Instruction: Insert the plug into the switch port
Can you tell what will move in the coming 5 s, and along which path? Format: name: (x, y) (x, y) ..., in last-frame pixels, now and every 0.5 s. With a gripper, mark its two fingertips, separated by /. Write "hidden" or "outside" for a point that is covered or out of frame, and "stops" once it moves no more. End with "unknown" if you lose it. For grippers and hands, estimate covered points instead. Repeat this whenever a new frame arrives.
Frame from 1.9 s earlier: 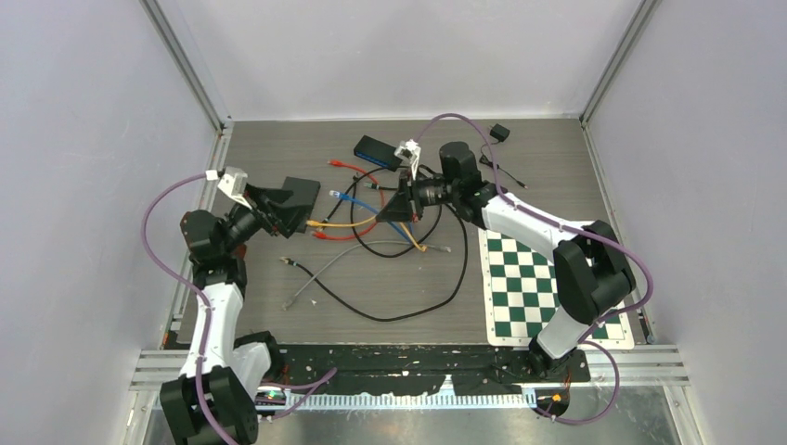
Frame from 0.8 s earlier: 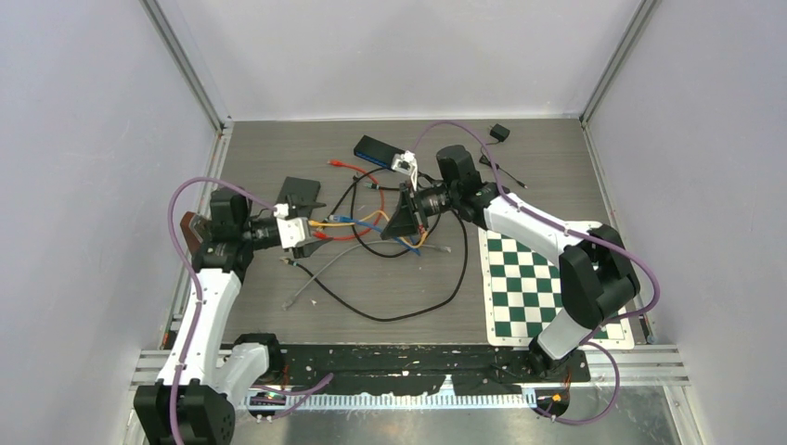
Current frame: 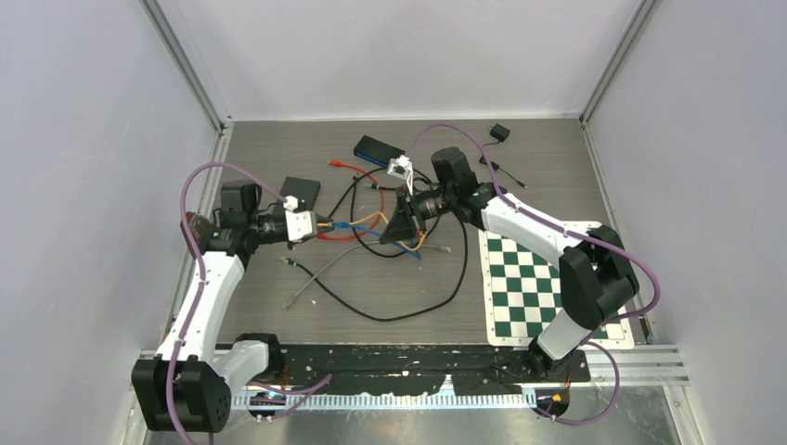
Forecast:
robot's left gripper: (333, 222)/(334, 227) (330, 224)/(330, 226) (329, 227)/(329, 229) (329, 227)/(330, 230) (329, 228)/(330, 231) (329, 229)/(330, 232) (322, 214)/(333, 240) (283, 170)/(317, 188) (264, 185)/(293, 177) (265, 192)/(288, 181) (275, 196)/(295, 184)
robot's right gripper: (381, 240)/(381, 240) (371, 213)/(375, 195) (342, 234)/(342, 220) (338, 233)/(337, 222) (339, 230)/(339, 226) (339, 232)/(339, 226) (341, 228)/(341, 223) (345, 198)/(346, 193) (336, 201)/(338, 197) (323, 203)/(326, 200) (324, 215)/(327, 213)

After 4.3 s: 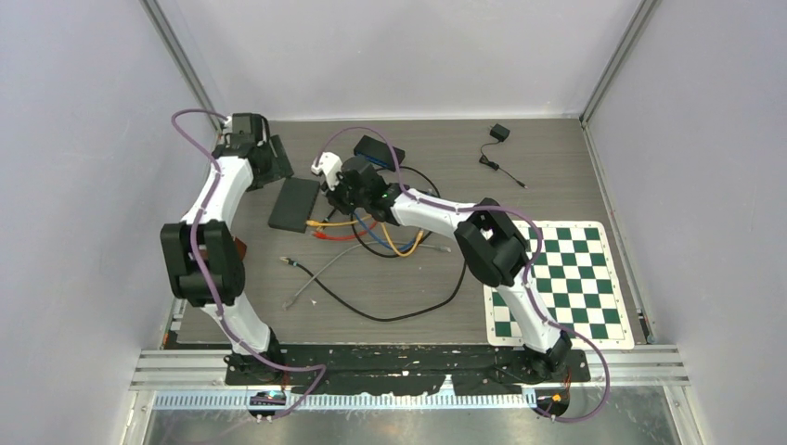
robot's left gripper: (262, 185)/(287, 175) (271, 198)/(293, 186) (275, 198)/(295, 186) (283, 201)/(301, 189) (288, 212)/(306, 201) (305, 210)/(316, 196) (312, 203)/(318, 189) (307, 194)/(314, 180) (312, 197)/(316, 189) (315, 193)/(315, 193) (310, 204)/(311, 202)
robot's right gripper: (331, 202)/(333, 199) (321, 207)/(324, 205) (322, 217)/(326, 215) (317, 221)/(320, 219) (317, 229)/(319, 226) (325, 208)/(327, 205) (324, 204)/(326, 201) (325, 206)/(328, 203) (324, 207)/(327, 203) (322, 208)/(326, 203) (319, 212)/(327, 203)

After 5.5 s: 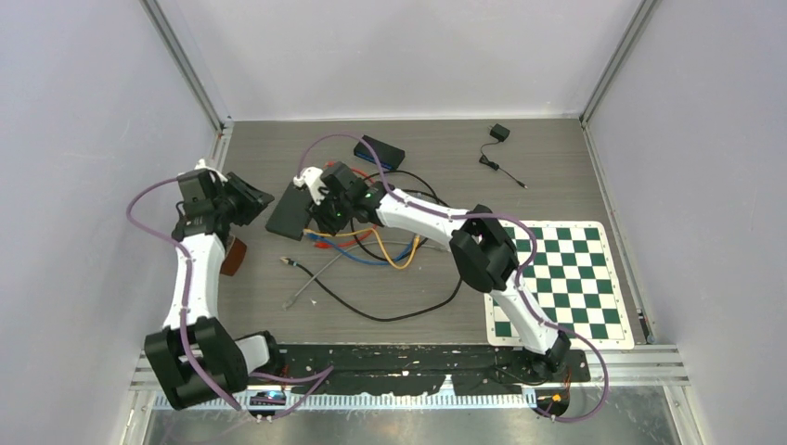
robot's left gripper: (265, 204)/(271, 197) (219, 198)/(230, 184) (212, 199)/(224, 184) (216, 204)/(227, 188) (215, 204)/(227, 189) (216, 206)/(228, 190) (219, 209)/(230, 194) (225, 213)/(237, 199) stops
robot's right gripper: (321, 230)/(327, 221) (309, 240)/(313, 227) (315, 237)/(316, 230) (313, 237)/(314, 229) (313, 237)/(314, 229) (314, 231)/(314, 230) (316, 230)/(317, 225) (317, 222)/(319, 216) (318, 223)/(321, 216) (323, 228)/(325, 220) (325, 228)/(328, 221)

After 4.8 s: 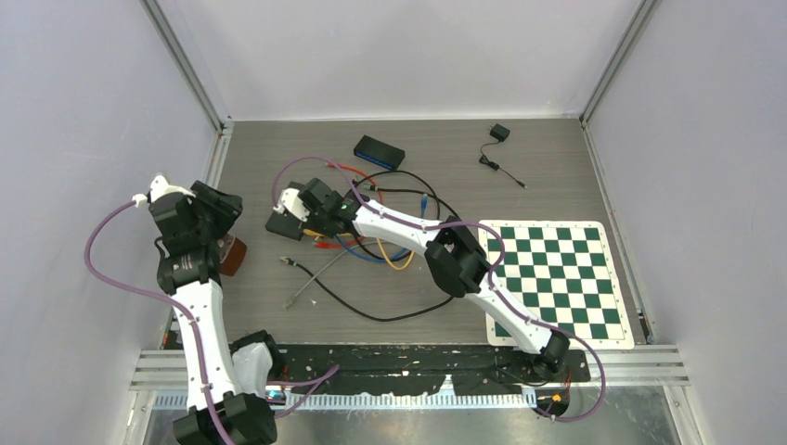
robot's left gripper: (225, 211)/(236, 197) (224, 212)/(236, 197) (224, 212)/(236, 197) (237, 216)/(250, 202) (260, 202)/(274, 191) (261, 201)/(275, 191) (265, 208)/(280, 198) (272, 213)/(287, 203) (273, 214)/(289, 204) (267, 204)/(283, 194) (270, 214)/(287, 204)

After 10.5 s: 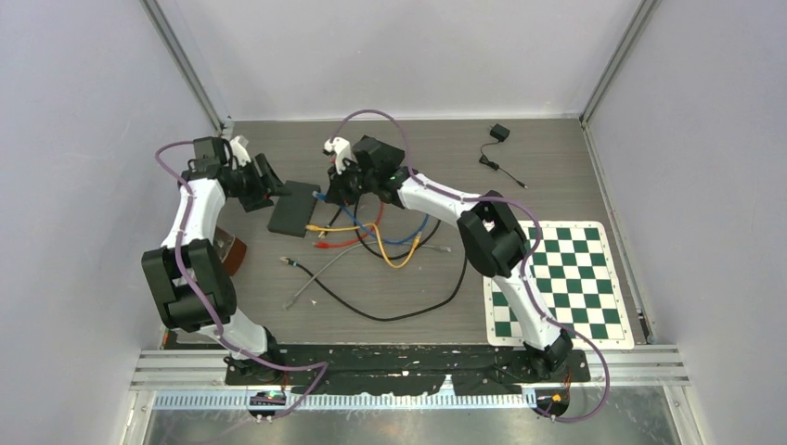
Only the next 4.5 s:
robot's right gripper: (328, 200)/(329, 199) (329, 206)/(330, 205) (327, 221)/(327, 221) (321, 224)/(322, 223) (321, 223)/(322, 223) (317, 222)/(318, 221) (318, 223)/(319, 223) (316, 224)/(317, 224) (316, 221)/(317, 221) (318, 217)/(319, 217)

